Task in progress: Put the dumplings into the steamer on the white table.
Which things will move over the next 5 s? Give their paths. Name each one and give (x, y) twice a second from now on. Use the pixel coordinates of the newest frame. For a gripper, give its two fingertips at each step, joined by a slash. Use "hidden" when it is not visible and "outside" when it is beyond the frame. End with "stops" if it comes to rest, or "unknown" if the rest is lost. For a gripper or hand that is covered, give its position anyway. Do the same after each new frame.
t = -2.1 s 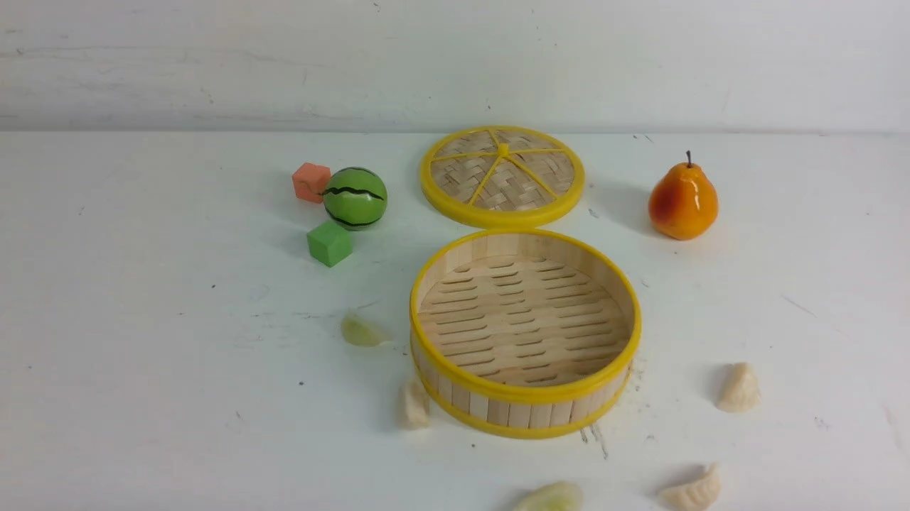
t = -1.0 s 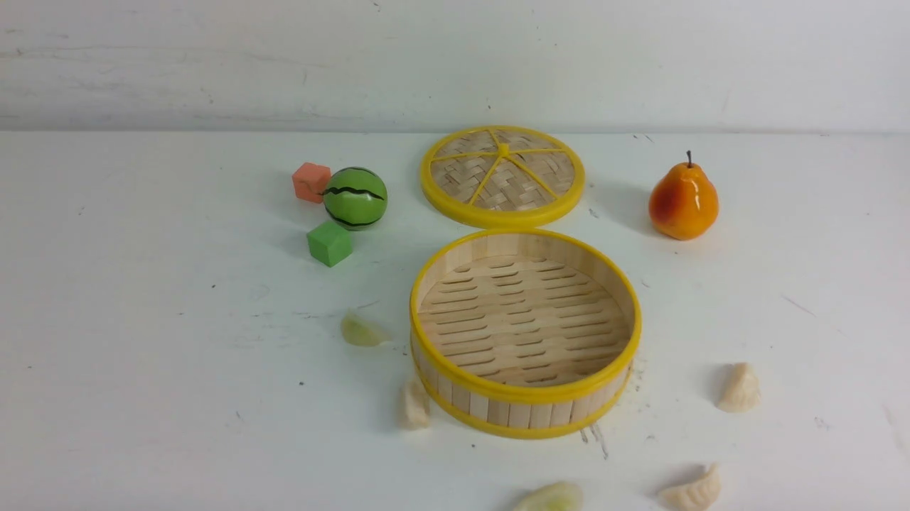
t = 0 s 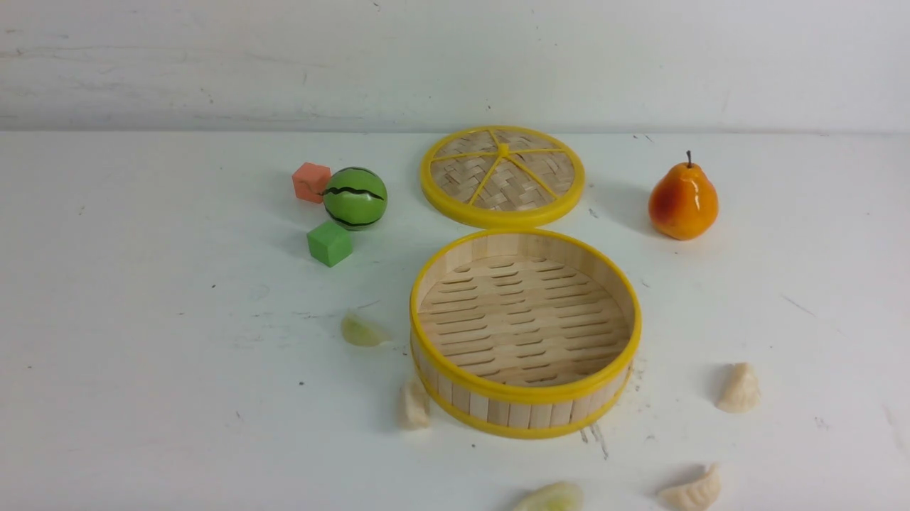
pale green dumpling: (363, 331) (363, 331) (363, 331) (363, 331) (363, 331) (363, 331) (363, 331) (363, 331) (374, 305) (433, 274) (546, 280)
robot's left gripper: outside outside (1, 485)/outside (2, 460)/outside outside (219, 353)/(220, 354) (294, 329)/(359, 324) (320, 327)/(373, 305) (331, 343)/(351, 338) (478, 212)/(502, 214) (541, 268)/(563, 270)
robot's right gripper: outside outside outside outside (892, 264)/(893, 264) (751, 469)/(752, 468) outside outside outside outside outside

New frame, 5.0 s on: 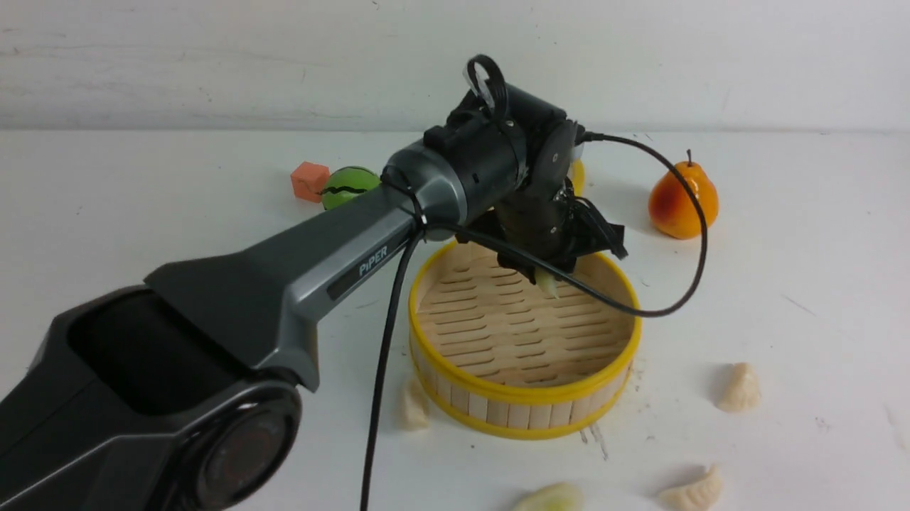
pale green dumpling: (546, 280) (543, 301) stops
white dumpling: (414, 406) (414, 406) (414, 406) (414, 406) (414, 406) (414, 406) (390, 421) (408, 367) (476, 280) (502, 295) (498, 301)
robot's left gripper: (541, 268)/(563, 270) (514, 270)/(564, 275) (452, 89)/(520, 100) (262, 353)/(331, 362) (343, 395)/(399, 394) (377, 401)/(426, 401) (384, 419)/(415, 420) (373, 358)/(402, 359) (474, 278)/(501, 278) (492, 314)/(517, 314) (466, 267)/(516, 271)
robot's right gripper: outside outside outside outside outside outside outside outside (909, 498)/outside outside outside

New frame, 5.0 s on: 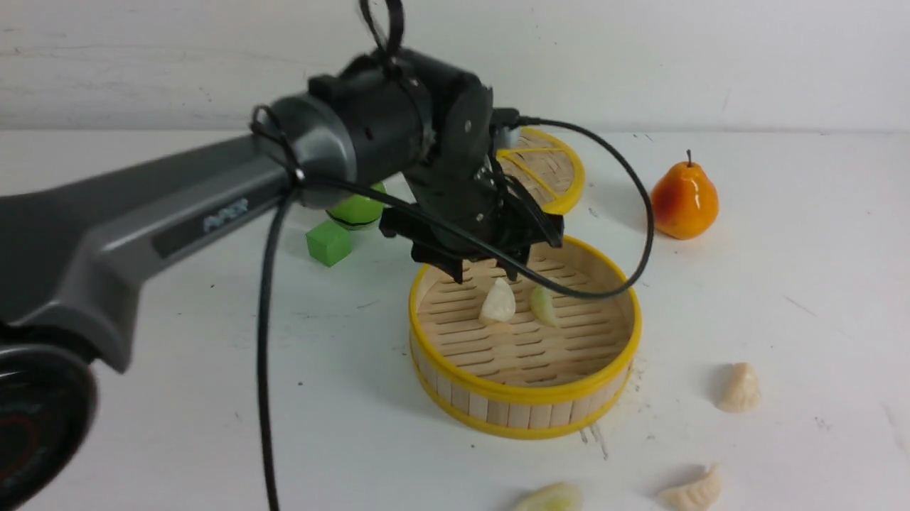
pale green dumpling: (550, 500) (550, 500) (550, 500) (550, 500) (512, 424) (449, 298) (445, 294) (451, 298) stops
robot's left gripper: (466, 267)/(516, 271) (459, 331)/(510, 359) (557, 486)/outside (545, 500)/outside (548, 379)/(577, 404) (434, 258)/(466, 262) (431, 294)/(469, 299) (395, 194)/(429, 201) (225, 282)/(231, 284) (89, 501)/(91, 502) (91, 507)/(94, 509)
robot's right gripper: outside outside outside outside outside outside outside outside (835, 458)/(835, 458) outside/(708, 490) outside/(681, 459)

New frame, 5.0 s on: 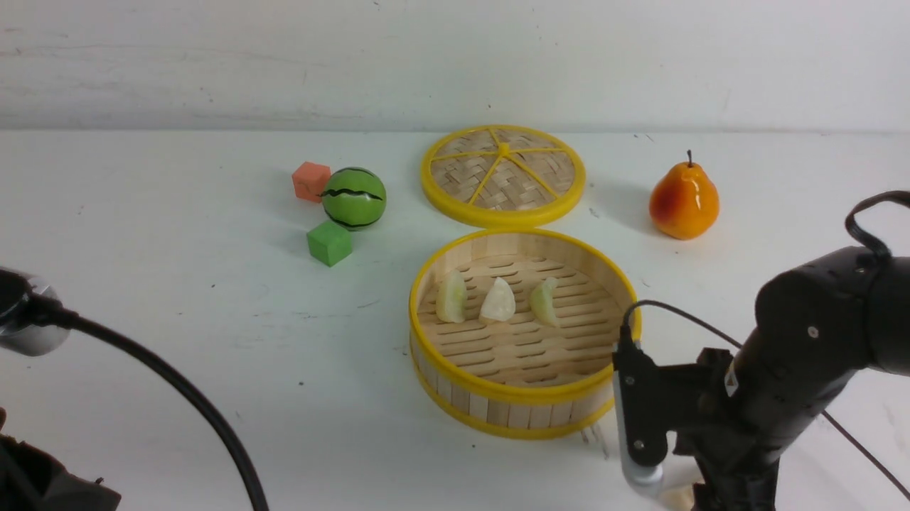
cream dumpling: (692, 491) (682, 459) (656, 401) (516, 342) (496, 362) stops
cream dumpling: hidden hidden (738, 389) (738, 389) (738, 389) (738, 389) (738, 389) (739, 389) (725, 378) (592, 300) (548, 348)
robot's left gripper: (91, 507)/(94, 509) outside outside outside outside outside outside (99, 505)/(112, 510) (95, 502)/(109, 508) stops
robot's right gripper: outside/(683, 457) (683, 499)/(682, 480) (624, 388)/(634, 374) (482, 331)/(496, 323) (463, 353)/(487, 341) (569, 258)/(621, 224) (736, 381)/(801, 377) (714, 378)/(773, 390) (726, 386)/(754, 390) (564, 292)/(589, 282) (534, 350)/(557, 338)

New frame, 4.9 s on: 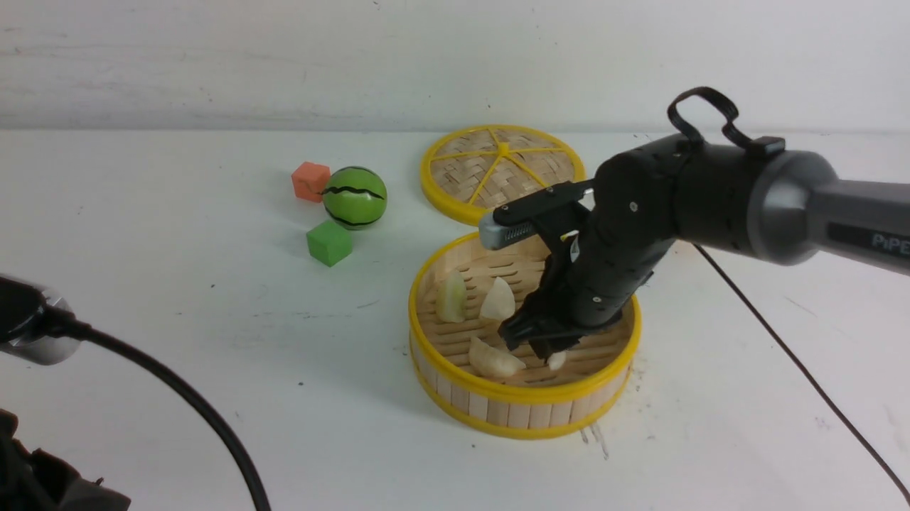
robot's left gripper: (89, 506)/outside (69, 497)/(87, 505) outside outside outside outside outside outside outside outside outside/(2, 498)
robot's right gripper: (536, 348)/(558, 337) (533, 310)/(565, 293) (631, 139)/(632, 139) (858, 115)/(858, 114) (905, 100)/(906, 100) (894, 142)/(895, 141) outside outside stops

